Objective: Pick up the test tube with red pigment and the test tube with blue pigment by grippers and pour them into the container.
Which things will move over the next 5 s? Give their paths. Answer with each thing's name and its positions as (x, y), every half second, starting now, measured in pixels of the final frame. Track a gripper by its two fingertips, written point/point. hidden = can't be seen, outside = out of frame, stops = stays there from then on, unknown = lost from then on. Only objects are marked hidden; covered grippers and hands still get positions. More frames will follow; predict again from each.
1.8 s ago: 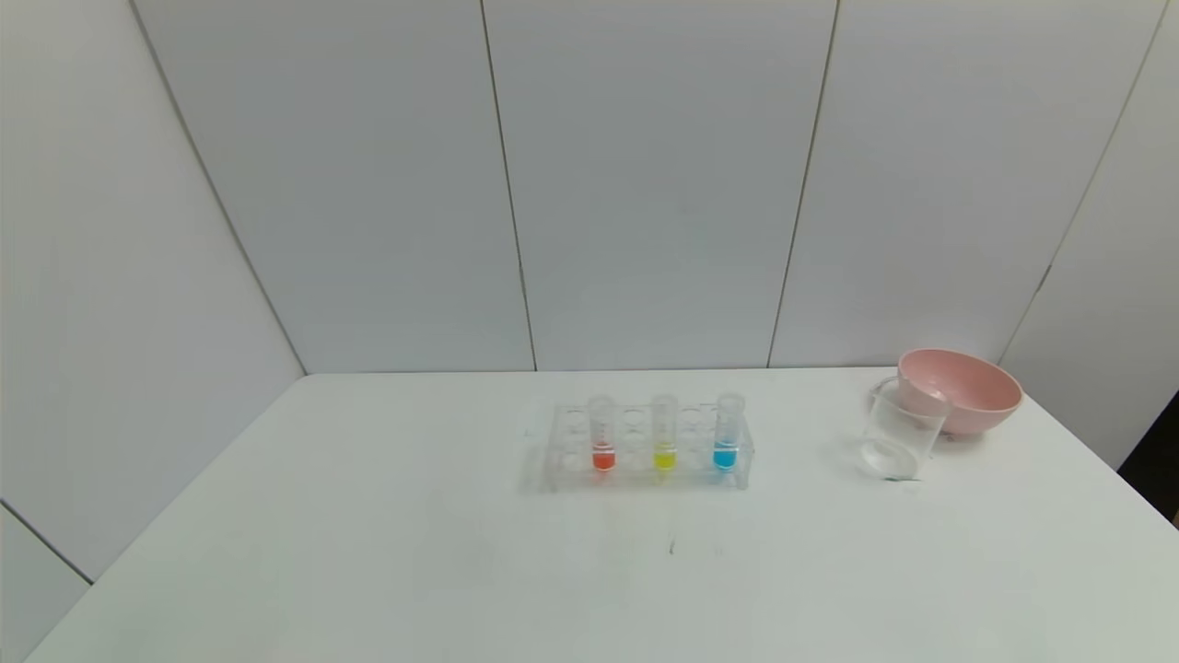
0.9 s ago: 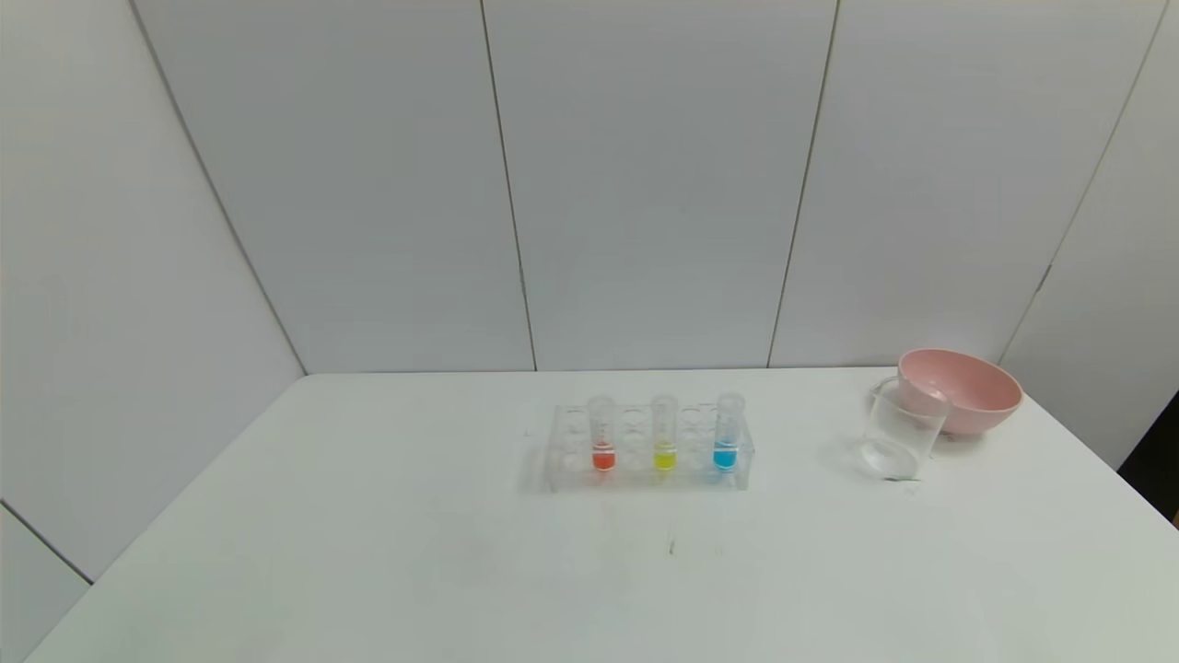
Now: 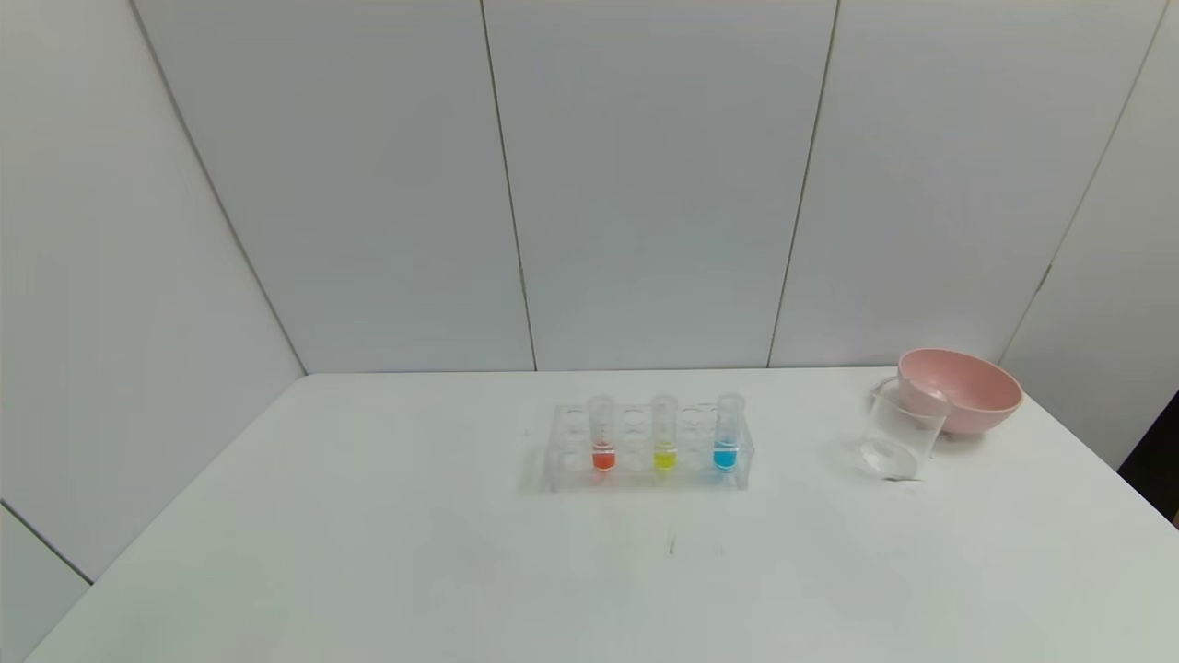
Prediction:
robot's right gripper: outside (1048, 485)/(1154, 485) (861, 518)/(962, 506) (698, 539)/(795, 514) (585, 534)/(681, 499) (555, 483)/(644, 455) (550, 456)/(633, 433) (554, 442)/(632, 422) (560, 431)/(634, 412) (566, 428)/(630, 412) (592, 422)/(611, 417)

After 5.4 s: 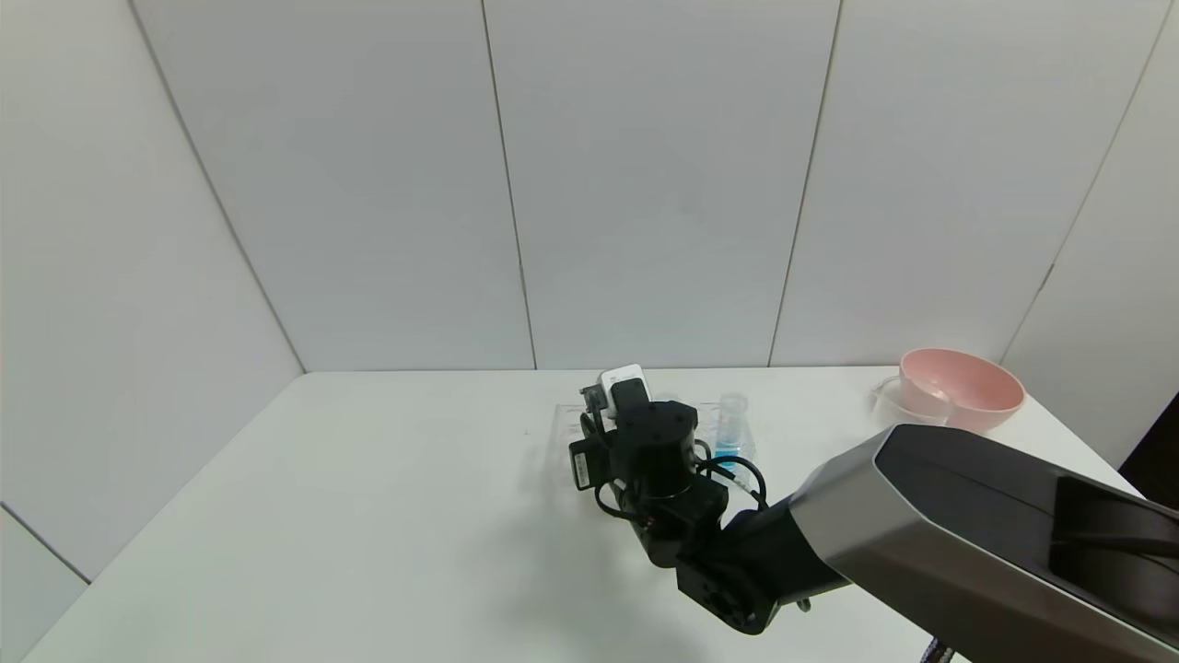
test tube with red pigment: hidden hidden hidden hidden (699, 427) (851, 428) (990, 392) (1066, 362) (1054, 359) (1042, 356) (1034, 354)
robot's right gripper: (593, 414)/(613, 408) (595, 375)/(617, 369) (594, 356)/(617, 350) (600, 370)/(623, 363) (665, 433)/(688, 420) (840, 415)/(859, 404) (972, 392)/(988, 383) (1052, 341)/(1068, 333) (1017, 347)/(1031, 338) (1006, 363)/(1015, 348) (1003, 354)/(1007, 337)

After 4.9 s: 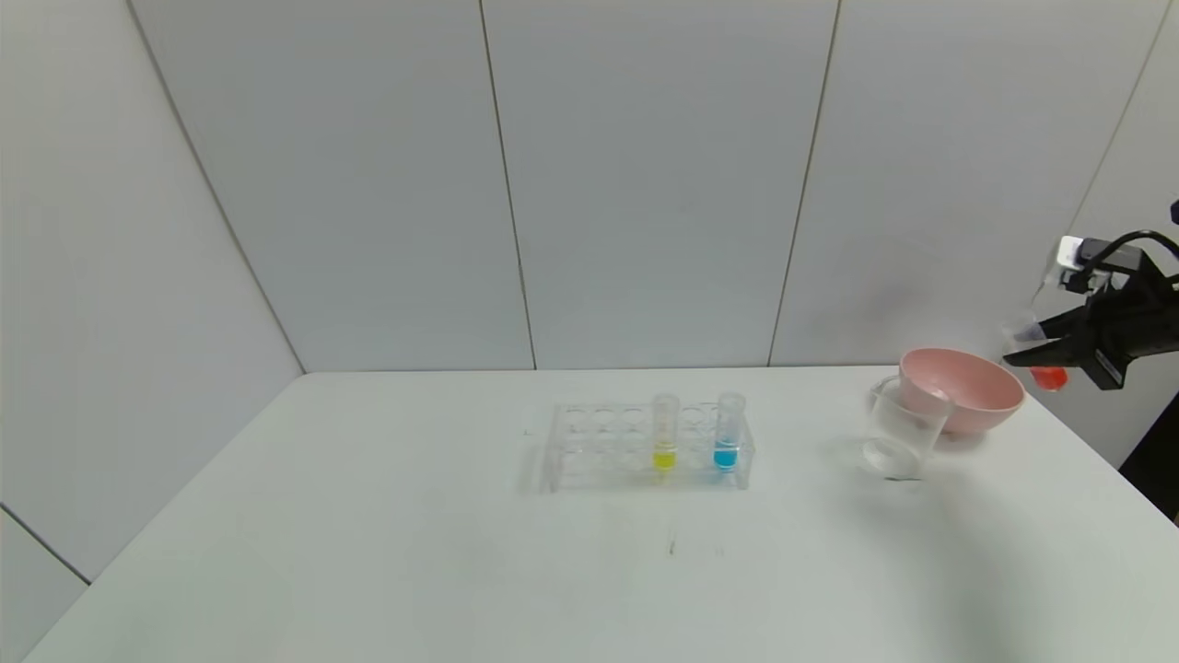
test tube with red pigment: (1034, 354) (1034, 356) (1034, 359) (1012, 366) (997, 365) (988, 358) (979, 351) (971, 350) (971, 345) (965, 336) (948, 324)
robot's right gripper: (1008, 357)/(1013, 340) (1006, 353)/(1008, 334) (1013, 373)/(1012, 352) (998, 379)/(997, 358) (993, 377)/(992, 357) (995, 372)/(992, 351) (995, 362)/(990, 341) (986, 360)/(979, 339) (990, 357)/(983, 337) (989, 350)/(980, 329) (948, 334)/(948, 314)

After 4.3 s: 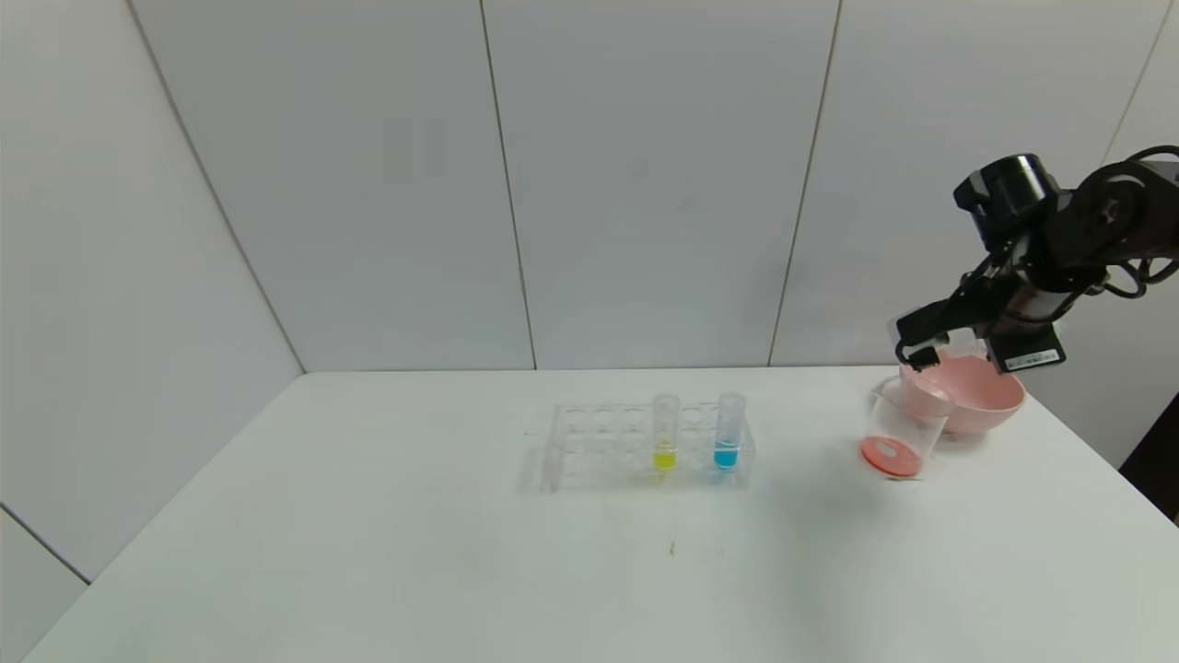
test tube with red pigment: (973, 341) (956, 330) (940, 319) (946, 311) (1000, 309) (1054, 308) (1013, 309) (987, 325) (966, 352) (951, 383) (945, 398)
robot's right gripper: (992, 352)/(983, 332) (976, 344)/(969, 323) (919, 333)/(927, 315) (906, 276)/(924, 271) (949, 279)/(968, 278) (1041, 294)/(1063, 296) (998, 295)/(1016, 295) (975, 313)/(992, 313) (959, 314)/(1002, 316) (955, 337)/(1013, 341) (952, 389)/(1021, 391)

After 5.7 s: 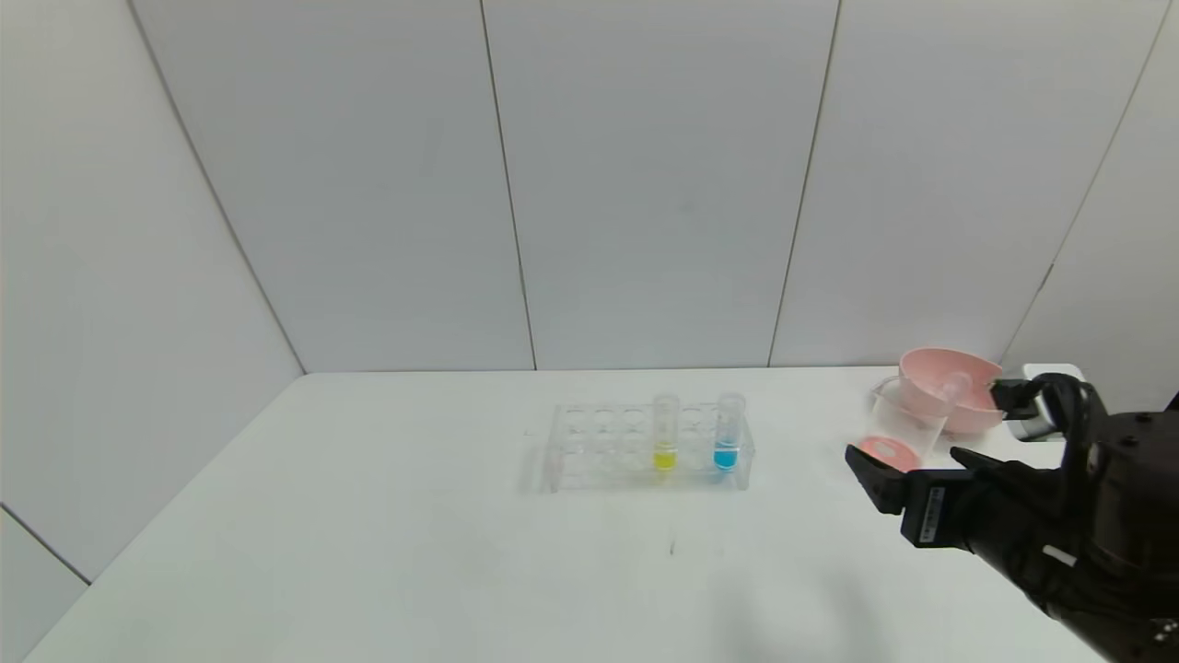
test tube with blue pigment: (728, 435) (728, 435) (728, 435) (728, 435) (728, 435) hidden hidden hidden (742, 368) (768, 381) (811, 395)
robot's right gripper: (856, 452)/(957, 453) (757, 445)/(851, 442) (710, 439)/(796, 436) (701, 416)/(781, 416) (695, 422)/(774, 420) (706, 423)/(757, 420) (719, 425)/(739, 424) (719, 405)/(740, 403) (728, 353)/(752, 351) (735, 352)/(759, 350) (802, 393)/(823, 388)

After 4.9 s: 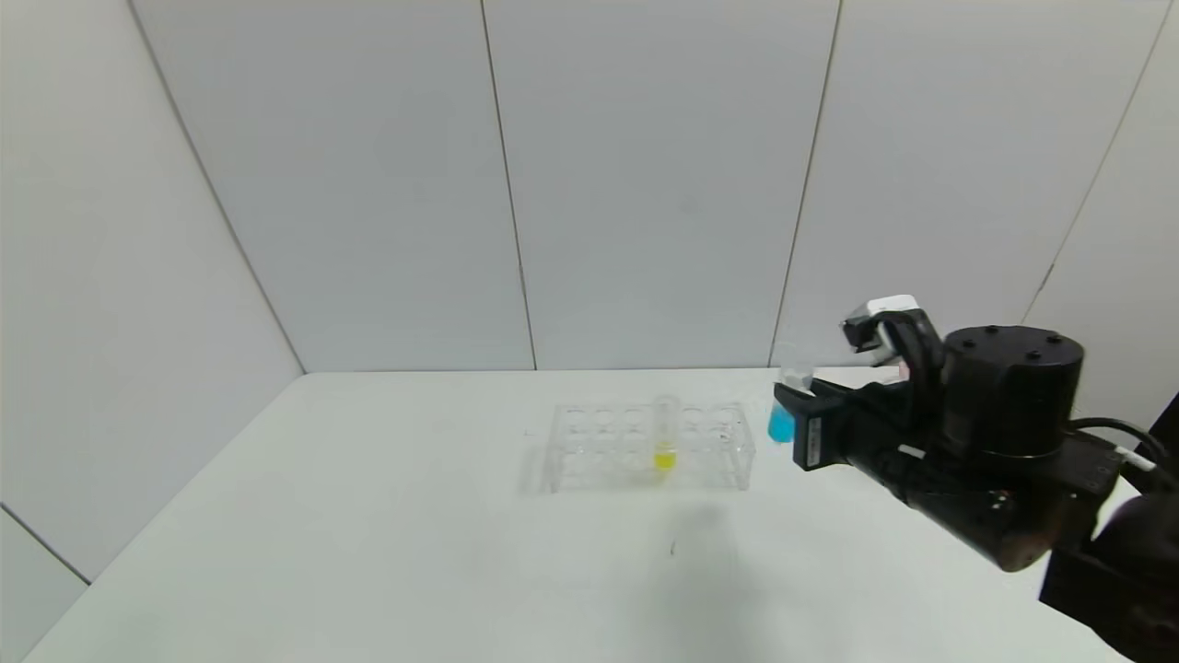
test tube with blue pigment: (790, 392) (946, 413) (1070, 382) (1070, 369) (1048, 360) (1022, 351) (1016, 354) (1012, 358) (1008, 362) (1009, 369) (1010, 376)
robot's right gripper: (787, 388)/(808, 383) (943, 406)/(960, 403) (1082, 371)/(1097, 367) (1082, 362)/(1097, 357) (1035, 334)/(1051, 331) (1013, 346)/(1026, 337) (1022, 332)/(1029, 317) (989, 355)/(993, 339) (995, 365)/(998, 347) (1000, 384)/(1002, 366) (1000, 385)/(1001, 366)

